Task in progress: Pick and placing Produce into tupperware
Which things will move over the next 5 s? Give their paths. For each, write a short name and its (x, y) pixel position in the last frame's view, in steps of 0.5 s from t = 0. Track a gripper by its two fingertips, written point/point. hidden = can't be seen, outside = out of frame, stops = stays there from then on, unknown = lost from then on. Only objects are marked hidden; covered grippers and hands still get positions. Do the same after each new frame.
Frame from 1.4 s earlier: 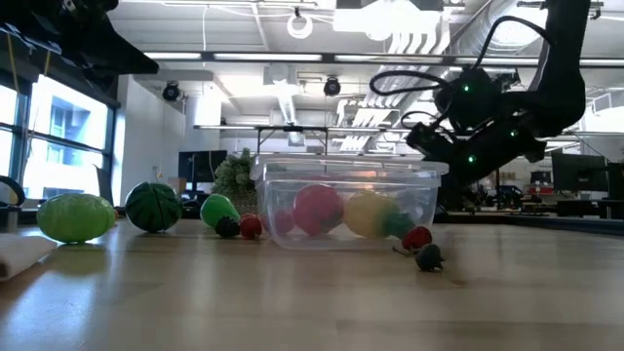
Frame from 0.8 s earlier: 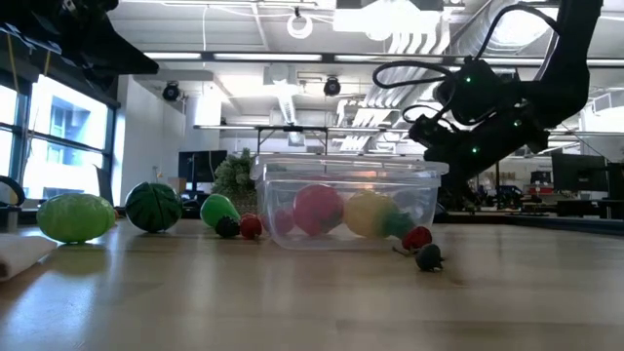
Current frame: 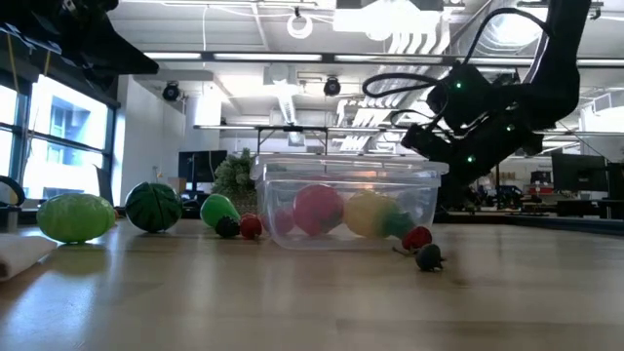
red strawberry with green leaves: hidden hidden hidden hidden hidden (371, 105) (344, 140) (343, 202) (347, 220) (350, 221) (354, 220)
small pinkish-red berry: (282, 221) (282, 221) (282, 221) (282, 221) (282, 221) (282, 221) (282, 221) (285, 221) (287, 221) (289, 221) (298, 221)
robot's right gripper: (385, 219)/(386, 216) (382, 228)/(384, 225) (381, 227)/(383, 224) (381, 226)/(383, 224) (379, 202)/(382, 200) (372, 114)/(373, 118) (335, 155)/(336, 156) (346, 201)/(349, 199) (349, 203)/(352, 200) (345, 200)/(351, 196) (354, 197)/(362, 191)

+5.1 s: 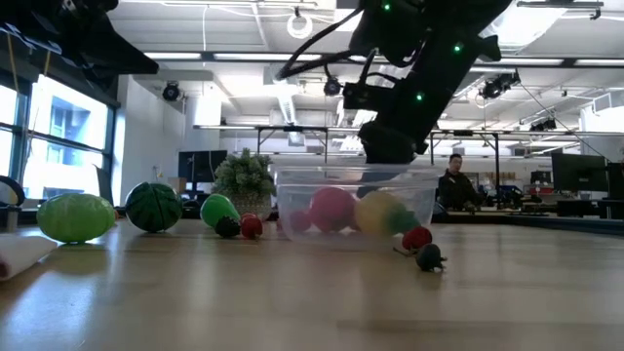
red strawberry with green leaves: (355, 219) (364, 219) (373, 218) stops
large round red fruit: (331, 210) (341, 211) (351, 212) stops
yellow toy pineapple with green top: (385, 214) (392, 214) (399, 214) stops
small pinkish-red berry: (300, 221) (310, 220) (319, 219) stops
robot's right gripper: (358, 196)/(367, 189) (372, 198)/(380, 191) (376, 191)/(384, 184) (402, 81)/(412, 84) (477, 124)/(486, 123) (465, 128)/(470, 130) (459, 88)/(458, 102) (438, 74)/(424, 87) (448, 152)/(431, 168) (442, 223)/(431, 227) (428, 250)/(418, 242)

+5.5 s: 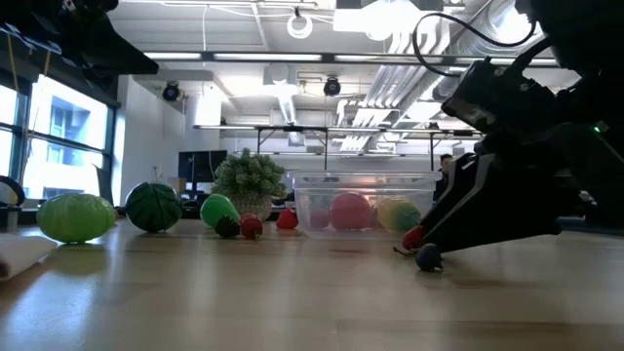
dark red cherry: (416, 240) (416, 240) (416, 240) (414, 239) (409, 216) (398, 144) (388, 107) (381, 150) (374, 178) (369, 204) (373, 223)
robot's right gripper: (417, 248)/(410, 240) (413, 247)/(407, 242) (410, 248)/(405, 244) (410, 248)/(406, 246) (407, 244)/(405, 243) (394, 102)/(391, 107) (378, 115)/(378, 117) (365, 153)/(365, 155) (357, 191)/(358, 191) (366, 204)/(366, 205) (365, 203)/(365, 205)

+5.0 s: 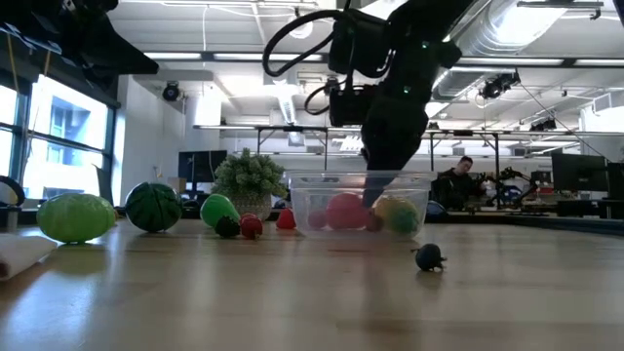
robot's right gripper: (365, 203)/(365, 205) (363, 151)/(363, 155) (434, 71)/(429, 81) (495, 176)/(468, 174) (455, 221)/(425, 216) (445, 243)/(416, 237) (437, 265)/(410, 257) (429, 268)/(405, 259) (430, 268)/(406, 260) (425, 267)/(410, 262) (423, 266)/(412, 263)

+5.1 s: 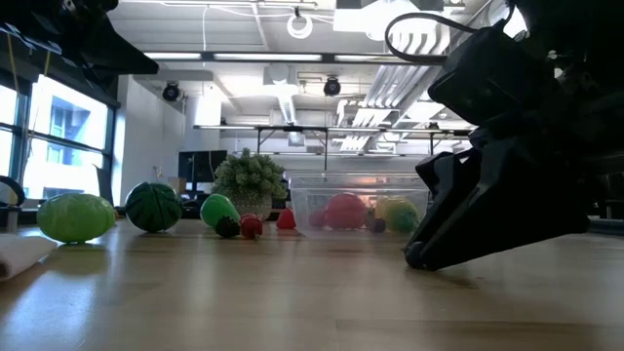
dark blueberry: (418, 255) (398, 193) (367, 39) (360, 83) (357, 158) (365, 200) (366, 214) (346, 221) (327, 226) stops
robot's right gripper: (422, 266)/(412, 263) (404, 219)/(395, 218) (356, 25)/(355, 30) (352, 96)/(351, 99) (353, 181)/(352, 182) (363, 197)/(362, 197) (366, 211)/(365, 212) (364, 210)/(362, 211) (352, 124)/(352, 125) (411, 67)/(411, 72) (438, 103)/(435, 106)

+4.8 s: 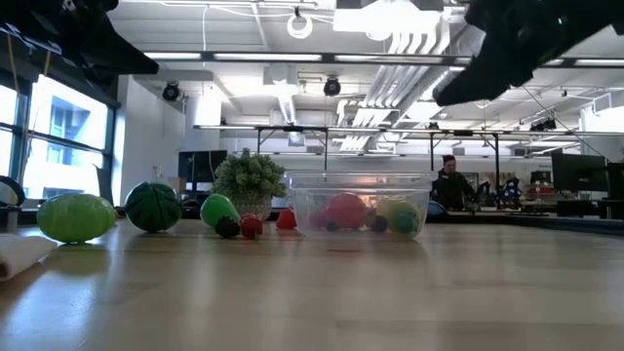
robot's left gripper: (157, 55)/(157, 55) (157, 55)/(157, 55) (157, 55)/(157, 55) (157, 55)/(157, 55) (157, 55)/(157, 55) (158, 56)/(158, 56) (162, 40)/(162, 40) (175, 6)/(175, 6) (245, 90)/(245, 90) (270, 166)/(270, 166) (282, 169)/(278, 169)
robot's right gripper: (438, 96)/(436, 102) (426, 71)/(421, 77) (435, 73)/(431, 79) (472, 41)/(470, 44) (486, 55)/(486, 55) stops

